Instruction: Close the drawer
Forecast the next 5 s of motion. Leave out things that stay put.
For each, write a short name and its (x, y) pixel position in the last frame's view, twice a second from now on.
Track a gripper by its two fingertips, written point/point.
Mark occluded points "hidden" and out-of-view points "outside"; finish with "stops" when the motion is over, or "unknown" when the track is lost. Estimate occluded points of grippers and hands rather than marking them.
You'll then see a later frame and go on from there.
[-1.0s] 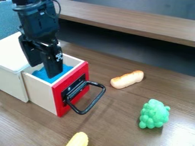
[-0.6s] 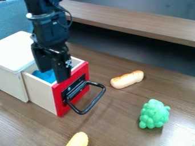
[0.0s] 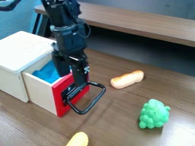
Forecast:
wooden drawer with red front and black handle: (58, 84) (58, 84) (58, 84) (57, 83) (55, 82) (46, 79) (35, 74) (30, 72) stops
black robot gripper: (65, 75)/(82, 86) (77, 78)/(95, 89) (81, 87)/(100, 95) (78, 89)/(98, 97) (76, 87)/(95, 94) (66, 80)/(84, 88) (48, 70)/(66, 81) (40, 69)/(58, 82) (54, 73)/(70, 83) (56, 65)/(73, 73) (49, 57)/(66, 66)

